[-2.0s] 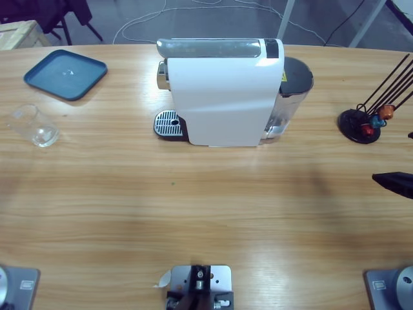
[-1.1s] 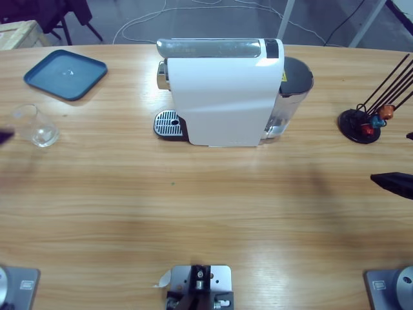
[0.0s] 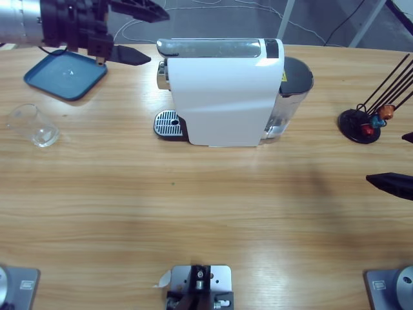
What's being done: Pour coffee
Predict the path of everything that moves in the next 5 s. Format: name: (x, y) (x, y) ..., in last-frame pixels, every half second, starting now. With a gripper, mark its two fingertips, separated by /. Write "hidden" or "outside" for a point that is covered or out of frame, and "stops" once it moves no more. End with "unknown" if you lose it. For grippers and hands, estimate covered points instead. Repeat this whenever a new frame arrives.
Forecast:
orange coffee capsule: (386, 112) (386, 112) (386, 112) (386, 112) (386, 112) (386, 112) (386, 112) (389, 109) (396, 101) (403, 93) hidden
silver coffee machine lever: (208, 48) (208, 48) (218, 43) (257, 23) stops
left gripper: (151, 59)/(170, 17) (160, 54)/(172, 30) (162, 52)/(168, 46) outside outside outside outside (90, 110)/(61, 81) (96, 119)/(67, 89) (101, 128)/(72, 96) (100, 131)/(71, 99)
right gripper: (366, 177)/(401, 137) (366, 177)/(401, 137) (365, 177)/(401, 137) (366, 168)/(402, 130) (378, 133)/(411, 101) (376, 127)/(401, 104) (374, 121)/(392, 107) (376, 114)/(389, 105) (384, 107)/(396, 98) (393, 100)/(403, 90) outside

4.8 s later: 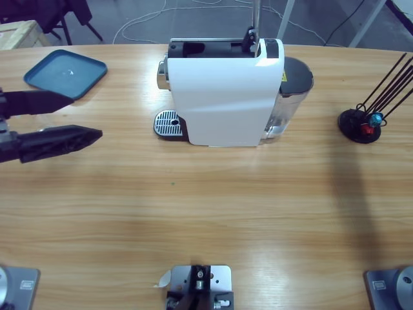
orange coffee capsule: hidden (408, 47) (226, 25) (212, 30) (198, 36) (183, 41) (185, 40) hidden hidden hidden hidden
silver coffee machine lever: (257, 23) (257, 23) hidden hidden hidden (257, 23) (257, 23) (257, 23) (258, 23) (255, 23) (242, 25)
left gripper: (103, 133)/(74, 101) (97, 128)/(66, 98) (51, 132)/(16, 96) (49, 128)/(14, 93) (47, 124)/(12, 90) (45, 119)/(10, 87) (44, 117)/(10, 85) (45, 118)/(11, 86) (45, 126)/(12, 92) (44, 138)/(14, 101) (44, 138)/(15, 101)
right gripper: outside (404, 59)/(412, 44) (227, 46)/(237, 18) (214, 49)/(222, 24) (200, 52)/(207, 30) (187, 54)/(192, 36) (189, 55)/(196, 33) (176, 57)/(188, 28) (218, 52)/(229, 19) (307, 40)/(316, 10) outside

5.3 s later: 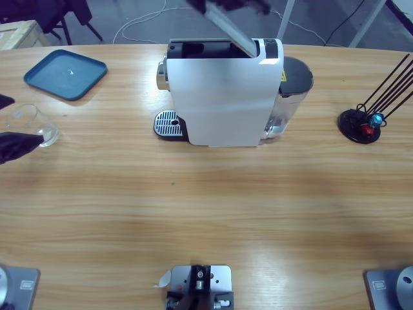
clear glass cup: (34, 125) (34, 125) (34, 125) (34, 125) (34, 125) (34, 125) (34, 125) (34, 125) (35, 125) (35, 125) (50, 122)
silver coffee machine lever: (230, 28) (211, 45) (207, 48) stops
left gripper: (44, 138)/(15, 101) (44, 140)/(15, 103) (43, 141)/(15, 107) (34, 136)/(9, 107) (26, 130)/(2, 108) (31, 124)/(10, 113) (44, 120)/(24, 117) (52, 120)/(34, 117) (56, 118)/(39, 116) (57, 114)/(44, 112) (71, 114)/(49, 107)
right gripper: (201, 13)/(200, 8) (180, 45)/(180, 39) (186, 61)/(189, 53) (241, 108)/(259, 89) (295, 155)/(329, 126) (314, 172)/(357, 138) (311, 170)/(356, 137) (309, 171)/(353, 139) (305, 173)/(348, 142) (302, 172)/(345, 143) (311, 169)/(355, 138)

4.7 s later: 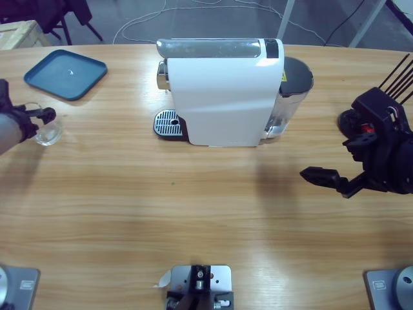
clear glass cup: (37, 124) (58, 121) (83, 113) (118, 104) (145, 103) (158, 104) (160, 107) (162, 106) (160, 115) stops
left gripper: (56, 113)/(43, 110) (81, 115)/(54, 104) (109, 116)/(82, 93) (140, 115)/(128, 82) (164, 115)/(155, 82) (176, 116)/(166, 81) (178, 117)/(166, 86) (180, 118)/(166, 88) (170, 127)/(159, 94) (149, 125)/(137, 91) (145, 134)/(134, 108)
right gripper: (299, 173)/(342, 143) (318, 166)/(364, 134) (353, 164)/(392, 130) (390, 170)/(412, 136) (390, 176)/(412, 140) stops

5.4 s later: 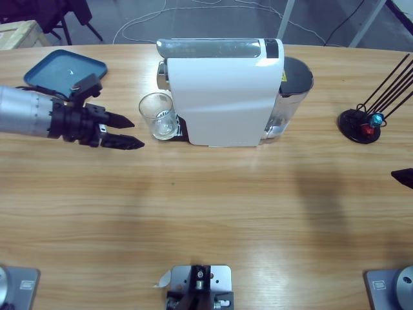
left gripper: (145, 145)/(135, 125) (159, 132)/(146, 111) (166, 128)/(151, 104) (172, 121)/(158, 101) (174, 120)/(160, 96) (168, 115)/(152, 89) (123, 124)/(105, 92) (85, 159)/(68, 118) (83, 155)/(64, 115) (88, 152)/(69, 113) (91, 151)/(72, 113)
right gripper: (391, 173)/(412, 138) (391, 173)/(412, 138) (391, 173)/(412, 138) (391, 173)/(412, 138) (391, 173)/(412, 138) (391, 173)/(412, 138) (391, 129)/(412, 97) (392, 40)/(412, 16) outside (274, 27)/(276, 23) (272, 34)/(274, 29)

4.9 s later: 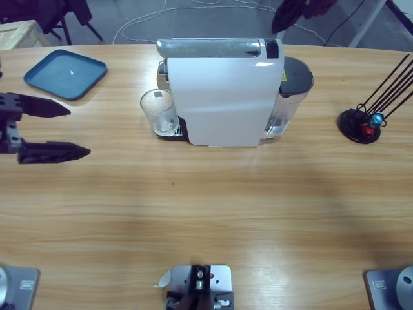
left gripper: (91, 151)/(72, 113) (93, 150)/(73, 112) (93, 151)/(73, 113) (89, 147)/(68, 109) (79, 141)/(58, 103) (73, 139)/(52, 101) (74, 139)/(53, 101) (74, 143)/(53, 105) (66, 165)/(46, 125) (63, 186)/(45, 143) (68, 193)/(50, 150)
right gripper: (272, 34)/(274, 28) (270, 38)/(272, 33) (270, 32)/(272, 27) (277, 21)/(280, 16) (290, 27)/(293, 21) (281, 21)/(285, 15) (278, 30)/(281, 23) (287, 56)/(301, 43) (333, 132)/(376, 100) (347, 162)/(386, 128) (348, 163)/(388, 129)

